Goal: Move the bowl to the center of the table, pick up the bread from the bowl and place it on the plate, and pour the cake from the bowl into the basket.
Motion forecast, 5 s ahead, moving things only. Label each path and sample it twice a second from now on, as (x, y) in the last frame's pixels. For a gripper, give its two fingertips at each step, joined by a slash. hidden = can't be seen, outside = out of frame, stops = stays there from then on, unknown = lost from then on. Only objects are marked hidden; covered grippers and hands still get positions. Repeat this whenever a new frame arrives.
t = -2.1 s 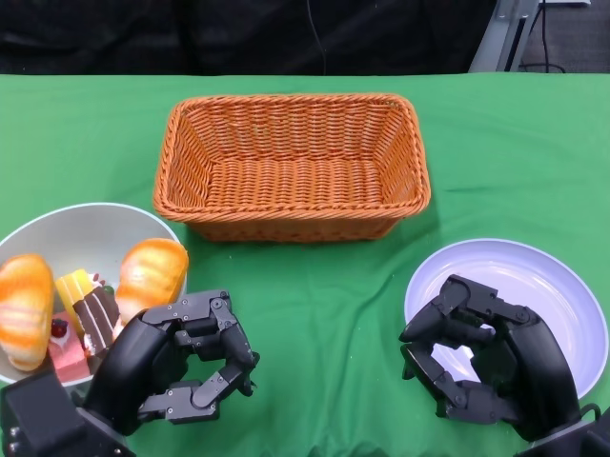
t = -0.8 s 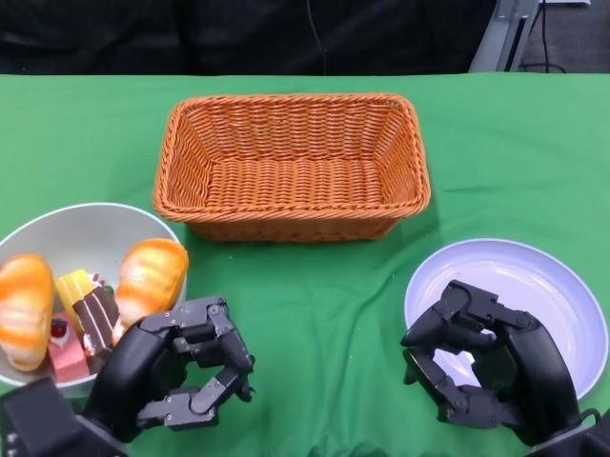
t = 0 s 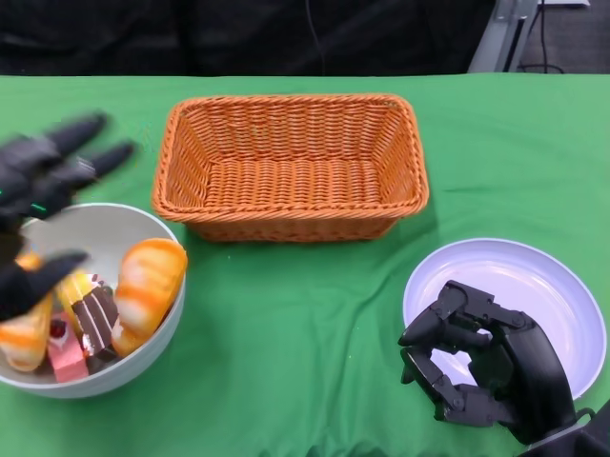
pale grey bowl: (80, 300) (80, 300) (80, 300) (80, 300) (101, 303) (126, 306) (180, 310) (228, 310) (284, 319) (296, 324) (296, 324)
croissant bread: (150, 293) (150, 293) (150, 293) (150, 293) (172, 300) (199, 308) (256, 315) (304, 314) (364, 330) (376, 337) (376, 338)
croissant bread: (24, 310) (24, 310) (24, 310) (24, 310) (47, 311) (76, 312) (134, 314) (181, 314) (234, 319) (247, 323) (247, 323)
pink cake with cherry: (67, 348) (67, 348) (67, 348) (67, 348) (87, 351) (112, 354) (164, 359) (209, 360) (259, 368) (272, 372) (272, 372)
chocolate cake slice: (100, 324) (100, 324) (100, 324) (100, 324) (121, 327) (146, 331) (200, 336) (243, 335) (297, 346) (311, 352) (311, 352)
yellow cake slice: (81, 298) (81, 298) (81, 298) (81, 298) (102, 300) (129, 301) (181, 304) (223, 305) (275, 310) (288, 315) (288, 315)
magenta striped cake slice: hidden hidden hidden hidden hidden hidden hidden (275, 338) (330, 348) (343, 354) (343, 354)
left gripper: (86, 255)/(133, 147) outside outside outside outside (65, 239)/(46, 204) (116, 240)/(89, 204) (162, 240)/(128, 204) (215, 244)/(185, 206) (229, 248)/(200, 205) (186, 254)/(181, 227)
right gripper: (402, 350)/(399, 342) (402, 351)/(399, 342) (401, 351)/(398, 343) (399, 353)/(396, 344) (398, 352)/(396, 344) (398, 351)/(396, 342) (396, 350)/(392, 342) (395, 349)/(391, 341) (396, 349)/(392, 341) (397, 348)/(394, 338) (408, 347)/(399, 328)

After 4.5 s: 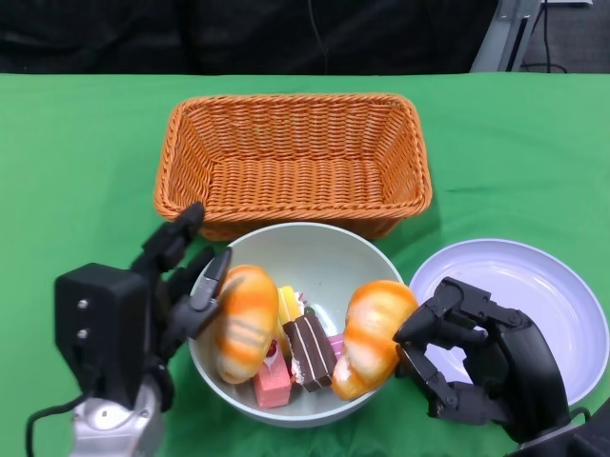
croissant bread: (376, 337) (376, 338) (376, 338) (376, 338) (376, 339) (375, 341) (374, 343) (371, 345) (369, 347) (366, 349) (365, 351)
croissant bread: (247, 323) (247, 323) (247, 323) (247, 323) (247, 323) (247, 323) (247, 320) (246, 315) (245, 309) stops
pink cake with cherry: (272, 372) (272, 372) (272, 372) (272, 372) (272, 372) (272, 372) (270, 370) (268, 366) (265, 361) stops
left gripper: (229, 248)/(200, 205) (186, 254)/(181, 227) (144, 259)/(162, 249) (149, 260)/(166, 251) (153, 261)/(170, 253) (158, 263)/(174, 255) (161, 265)/(176, 257) (161, 267)/(177, 259) stops
right gripper: (397, 348)/(394, 338) (408, 347)/(399, 328) (419, 347)/(404, 318) (427, 360)/(382, 303) (434, 374)/(360, 289) (419, 383)/(338, 296) (398, 386)/(325, 311) (392, 386)/(326, 318) (387, 386)/(327, 324) (382, 387)/(327, 330) (380, 390)/(326, 332)

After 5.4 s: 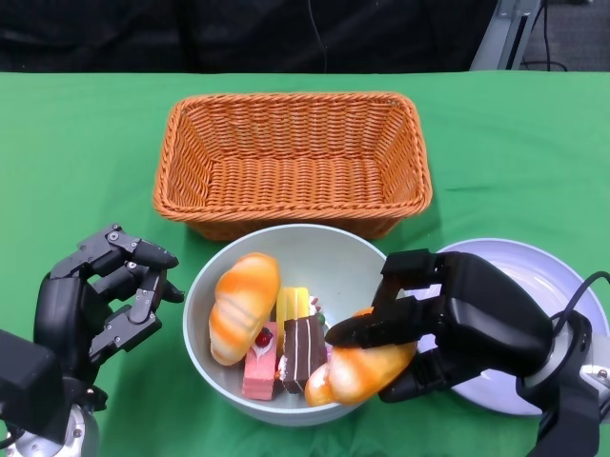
croissant bread: (363, 356) (366, 364) (367, 365) (359, 352) (364, 311) (415, 268) (493, 268) (507, 277) (502, 289) (486, 307) (471, 325)
croissant bread: (244, 308) (253, 313) stops
magenta striped cake slice: (339, 364) hidden (345, 369) hidden (349, 372) stops
left gripper: (161, 269)/(177, 263) (160, 269)/(176, 263) (159, 269)/(175, 263) (160, 271)/(177, 265) (159, 276)/(176, 269) (151, 276)/(169, 267) (146, 274)/(162, 266) stops
right gripper: (379, 396)/(325, 338) (380, 393)/(322, 328) (383, 395)/(328, 334) (369, 381)/(321, 325) (371, 340)/(335, 280) (419, 299)/(401, 236) (490, 297)/(480, 236) (499, 305)/(490, 247) (492, 319)/(479, 260) (476, 353)/(452, 277) (460, 387)/(425, 293)

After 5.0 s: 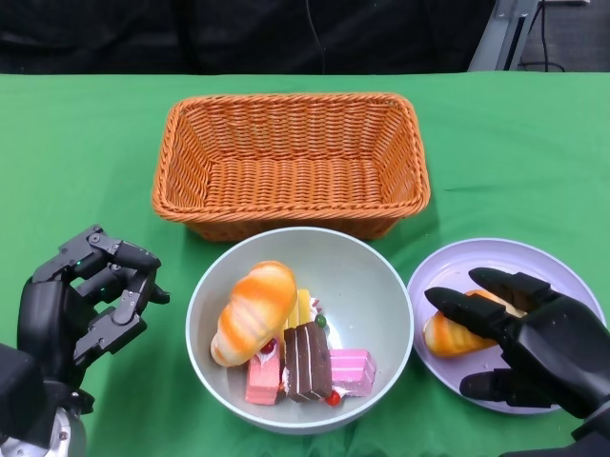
pale grey bowl: (301, 329) (301, 329) (301, 329) (301, 329) (301, 329) (301, 329) (301, 329) (301, 329) (301, 329) (287, 330) (294, 336)
croissant bread: (471, 325) (473, 328) (477, 332) (494, 306) (528, 293) (517, 295) (513, 286) (514, 297) (519, 307) stops
lavender plate: (507, 327) (507, 327) (507, 327) (507, 327) (507, 325) (507, 319) (505, 310) (498, 317) stops
chocolate cake slice: (309, 362) (309, 362) (309, 362) (309, 362) (309, 362) (309, 362) (309, 362) (309, 362) (309, 362) (294, 363) (296, 370)
magenta striped cake slice: (349, 372) (349, 372) (349, 372) (349, 372) (349, 372) (349, 372) (349, 372) (349, 372) (349, 372) (337, 377) (338, 389)
right gripper: (460, 387)/(425, 293) (461, 385)/(428, 303) (455, 363)/(428, 320) (468, 336)/(441, 297) (502, 324)/(477, 285) (484, 332)/(460, 288) (452, 345)/(430, 279) (432, 364)/(416, 268) (424, 367)/(410, 261) (393, 370)/(378, 258) (368, 369)/(340, 266)

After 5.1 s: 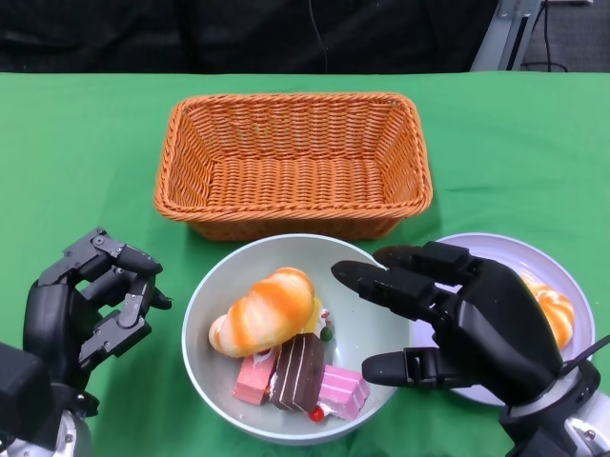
croissant bread: (264, 314) (264, 314) (264, 314) (264, 314) (264, 314) (264, 314) (262, 316) (259, 320) (256, 314) (253, 302) (254, 287)
left gripper: (148, 275)/(162, 269) (147, 274)/(161, 269) (149, 276)/(166, 268) (150, 277)/(167, 269) (148, 272)/(164, 264) (147, 266)/(161, 258) (142, 259)/(157, 250) (137, 251)/(151, 241) (133, 248)/(148, 238) stops
right gripper: (363, 368)/(333, 268) (362, 381)/(327, 284) (348, 355)/(302, 255) (344, 352)/(291, 254) (334, 348)/(283, 255) (322, 341)/(274, 253) (310, 338)/(264, 254) (297, 339)/(252, 256) (291, 329)/(247, 256) (290, 314)/(245, 254) (294, 297)/(249, 246)

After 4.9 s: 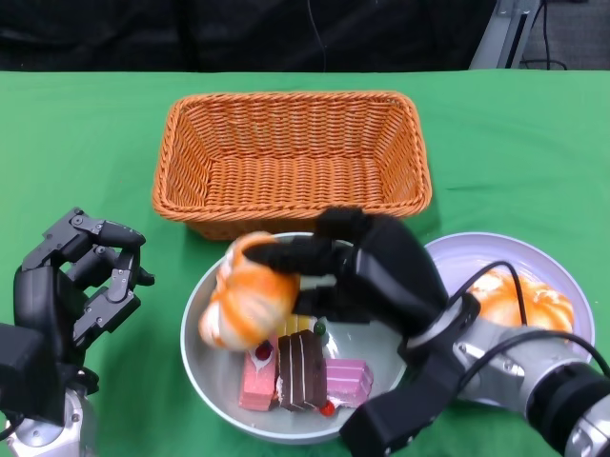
croissant bread: (519, 308) (519, 312) (519, 316) (518, 317) (518, 317) (517, 317) (513, 316) (506, 315) (499, 314) (493, 315) (488, 314)
croissant bread: (251, 293) (266, 263) (343, 245) (441, 234) (499, 226) (493, 253) (465, 267) (457, 266) (449, 266) (442, 264) (437, 265)
lavender plate: (497, 319) (497, 319) (497, 319) (497, 319) (497, 319) (496, 319) (494, 319) (490, 317) (485, 314) (481, 315) (478, 314)
left gripper: (131, 250)/(145, 240) (127, 251)/(141, 241) (119, 250)/(135, 239) (109, 253)/(125, 243) (106, 253)/(121, 244) (107, 253)/(123, 244) stops
right gripper: (289, 301)/(244, 252) (314, 280)/(271, 222) (393, 274)/(361, 204) (484, 273)/(465, 201) (530, 266)/(517, 201) (519, 288)/(503, 227) (489, 298)/(474, 237) (472, 298)/(464, 228) (456, 298)/(455, 219) (431, 314)/(437, 221) (425, 322)/(426, 228)

